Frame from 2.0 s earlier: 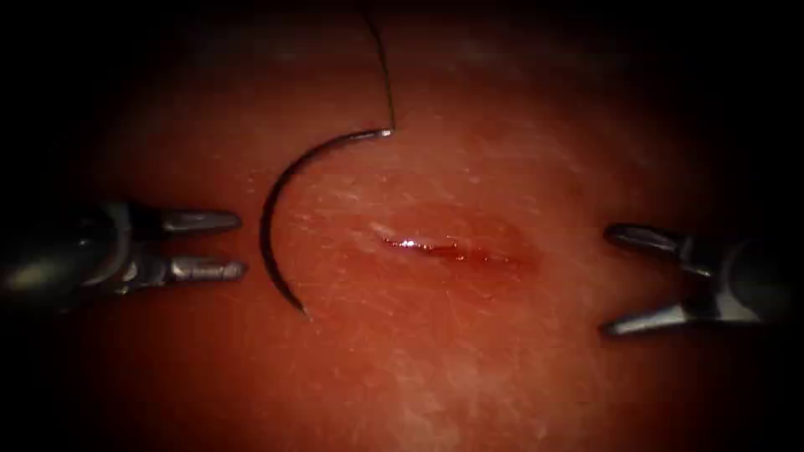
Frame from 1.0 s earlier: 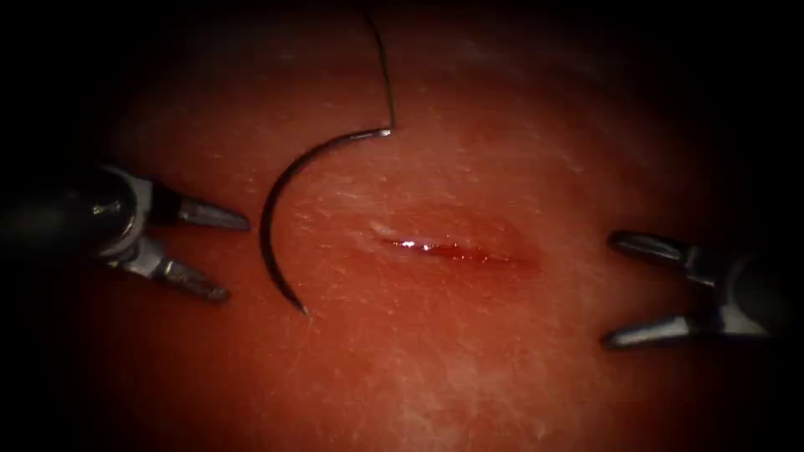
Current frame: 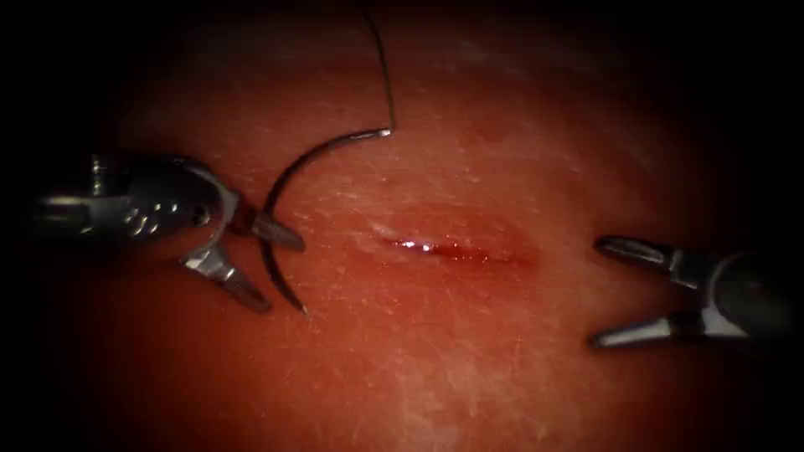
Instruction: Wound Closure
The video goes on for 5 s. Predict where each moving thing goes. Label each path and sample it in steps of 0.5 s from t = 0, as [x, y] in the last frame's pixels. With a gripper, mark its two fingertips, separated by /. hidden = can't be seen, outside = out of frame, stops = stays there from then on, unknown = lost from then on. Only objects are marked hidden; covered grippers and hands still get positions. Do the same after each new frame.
curved suture needle: [299, 198] [301, 206] [232, 163] [271, 165] [301, 197] [314, 221] [320, 225] [325, 230] [324, 235] [325, 235] [383, 221]
green suture thread: [382, 63] [386, 65] [271, 24] [318, 16] [349, 27] [362, 37] [370, 38] [378, 39] [378, 38] [383, 34] [472, 29]
left gripper: [304, 247]/[270, 309] [315, 260]/[281, 318] [291, 266]/[273, 285] [329, 292]/[317, 316] [350, 343]/[338, 368] [354, 375]/[340, 402] [354, 385]/[340, 412] [353, 394]/[340, 422] [349, 401]/[337, 427] [383, 330]/[352, 431] [349, 286]/[320, 404]
right gripper: [595, 245]/[590, 342] [594, 245]/[589, 340] [594, 245]/[589, 340] [547, 191]/[545, 280] [449, 149]/[448, 212] [374, 140]/[372, 187] [336, 148]/[333, 193] [298, 156]/[294, 198] [281, 173]/[285, 192] [288, 164]/[291, 183] [362, 151]/[371, 169]

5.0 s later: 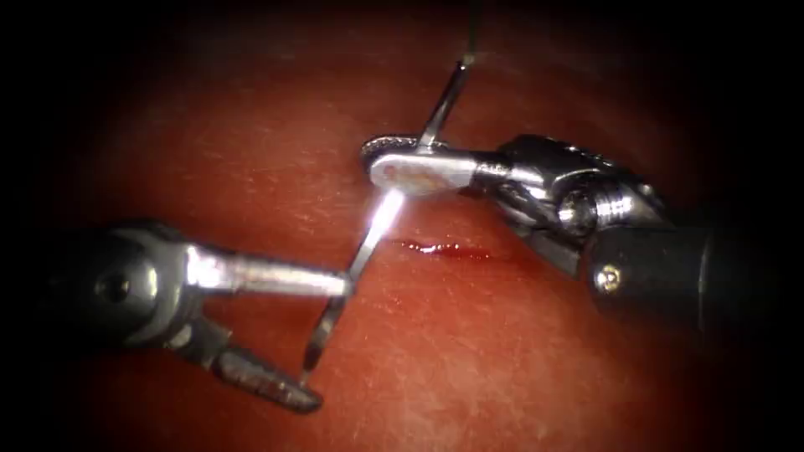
curved suture needle: [383, 221] [431, 209] [439, 230] [409, 234] [383, 237] [352, 238] [348, 231] [350, 224] [348, 234] [344, 231] [391, 218]
green suture thread: [472, 29] [517, 25] [536, 37] [527, 66] [500, 71] [489, 76] [478, 65] [467, 51] [454, 49] [445, 42] [492, 36]
left gripper: [349, 286]/[320, 404] [346, 261]/[323, 367] [324, 180]/[342, 245] [333, 218]/[359, 265] [352, 244]/[381, 291] [344, 256]/[355, 274] [347, 253]/[352, 263] [352, 250]/[358, 260] [350, 267]/[354, 276] [346, 263]/[350, 272] [350, 242]/[352, 276]
right gripper: [362, 151]/[371, 169] [409, 143]/[418, 165] [422, 143]/[430, 175] [404, 132]/[404, 173] [375, 132]/[375, 176] [346, 131]/[345, 180] [344, 114]/[328, 184] [345, 97]/[315, 185] [326, 108]/[311, 169] [326, 122]/[319, 163] [372, 117]/[370, 154]

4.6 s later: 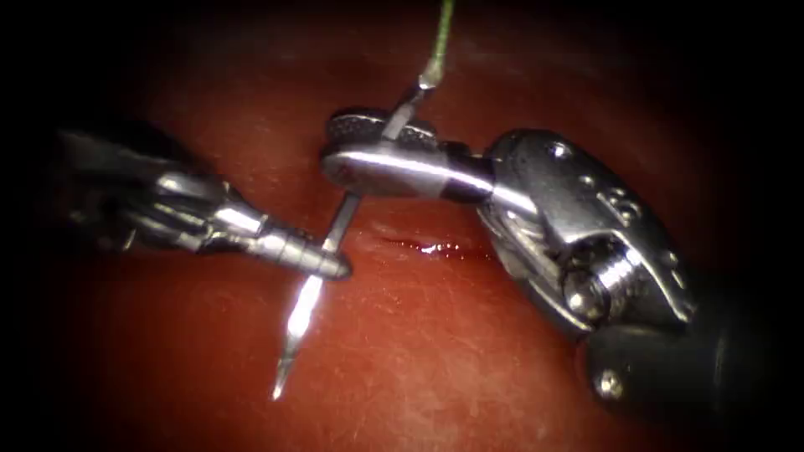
curved suture needle: [343, 230] [402, 215] [462, 201] [520, 174] [510, 153] [483, 137] [465, 133] [447, 128] [435, 129] [426, 139] [419, 174]
green suture thread: [443, 40] [504, 35] [565, 31] [617, 29] [580, 38] [546, 40] [519, 47] [492, 55] [474, 62] [459, 73] [435, 94]
left gripper: [345, 261]/[349, 270] [351, 237]/[352, 278] [357, 213]/[355, 285] [361, 212]/[356, 295] [380, 230]/[380, 307] [394, 233]/[396, 310] [401, 264]/[401, 326] [407, 295]/[407, 342] [405, 297]/[404, 343] [401, 299]/[400, 343] [397, 299]/[396, 342]
right gripper: [327, 124]/[322, 162] [383, 116]/[382, 152] [440, 107]/[442, 143] [500, 88]/[504, 122] [492, 70]/[494, 101] [470, 56]/[470, 88] [451, 56]/[450, 88] [432, 55]/[430, 88] [421, 58]/[418, 92] [412, 70]/[408, 105] [399, 107]/[395, 142]

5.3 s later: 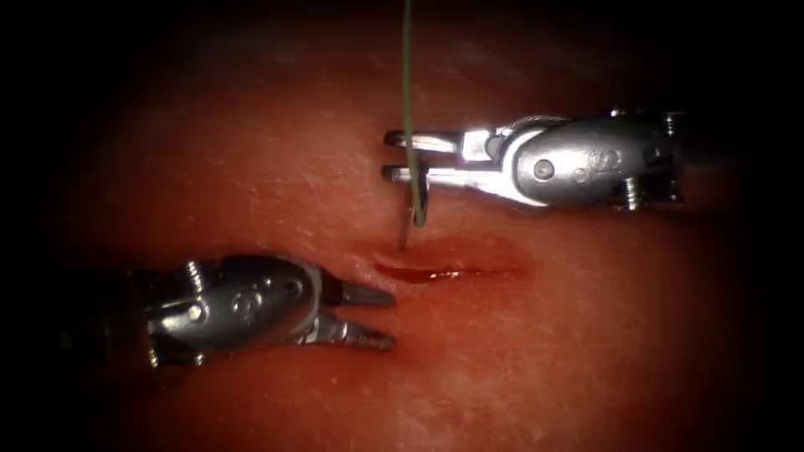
curved suture needle: [412, 203] [406, 235] [408, 246] [422, 229] [436, 211] [436, 202] [426, 200] [416, 198] [415, 189] [414, 177] [418, 172]
green suture thread: [408, 112] [384, 130] [382, 135] [414, 121] [446, 106] [448, 95] [431, 85] [415, 75] [414, 60] [424, 44] [431, 35]
right gripper: [386, 138]/[382, 173] [376, 176]/[374, 210] [376, 190]/[375, 224] [390, 169]/[391, 202] [404, 148]/[406, 181] [405, 135]/[407, 167] [398, 129]/[397, 158] [391, 122]/[388, 149] [390, 115]/[387, 142] [394, 100]/[388, 125] [400, 94]/[394, 118]

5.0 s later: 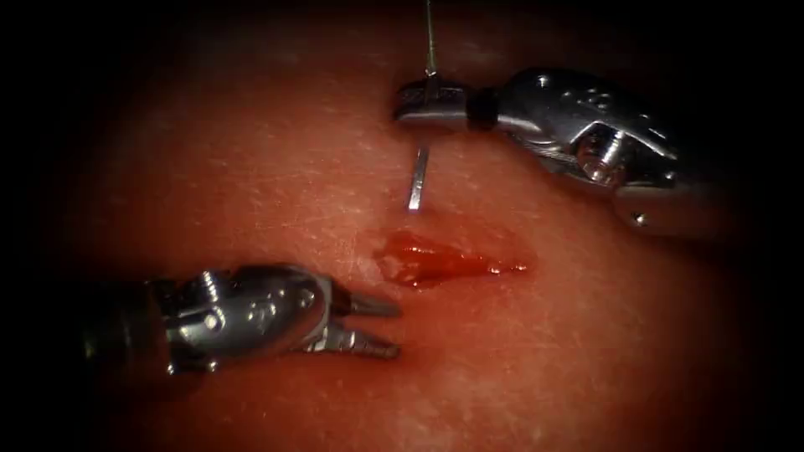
curved suture needle: [418, 172] [417, 176] [408, 202] [399, 250] [409, 240] [411, 222] [411, 220] [405, 230] [399, 239] [389, 249] [378, 259]
green suture thread: [431, 35] [420, 33] [398, 40] [351, 61] [373, 58] [386, 47] [388, 46] [376, 57] [363, 68] [387, 73] [420, 76]
left gripper: [401, 311]/[401, 353] [401, 311]/[401, 353] [402, 310]/[401, 353] [401, 313]/[399, 355] [391, 319]/[385, 361] [407, 312]/[394, 357] [428, 290]/[412, 344] [434, 295]/[425, 338] [440, 300]/[438, 331] [420, 307]/[419, 338] [395, 314]/[392, 347]
right gripper: [400, 94]/[394, 118] [392, 107]/[389, 125] [378, 147]/[377, 166] [360, 209]/[359, 229] [388, 184]/[395, 227] [444, 152]/[454, 190] [438, 154]/[444, 192] stops

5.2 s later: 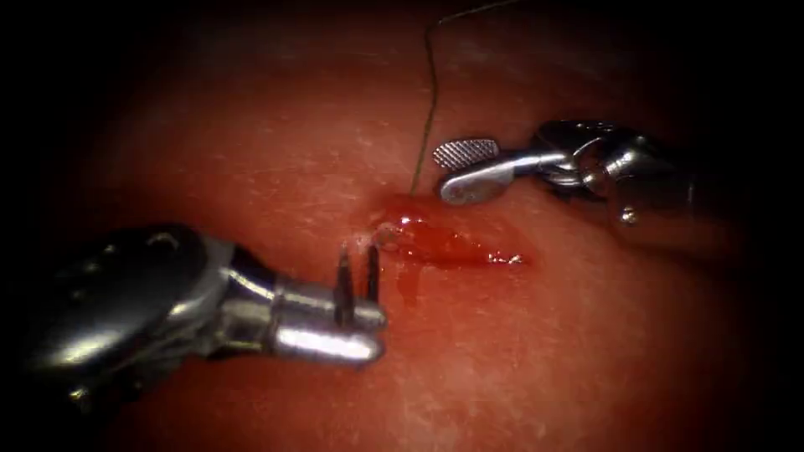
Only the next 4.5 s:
curved suture needle: [373, 262] [383, 170] [412, 153] [425, 191] [436, 200] [432, 200] [457, 185] [474, 217] [478, 222] [481, 225]
green suture thread: [433, 78] [462, 106] [515, 144] [421, 163] [423, 163] [421, 163] [435, 167] [431, 158] stops
left gripper: [384, 316]/[381, 350] [389, 244]/[384, 286] [418, 252]/[413, 290] [436, 298]/[430, 329] [445, 310]/[438, 342] [443, 313]/[437, 344] [432, 237]/[436, 345] [345, 284]/[328, 379] [404, 256]/[395, 300] [440, 239]/[436, 252]
right gripper: [435, 156]/[441, 192] [448, 160]/[457, 201] [480, 168]/[491, 213] [460, 166]/[467, 187] [407, 166]/[406, 175] [394, 161]/[393, 167] [425, 136]/[425, 142] [440, 129]/[438, 152] stops

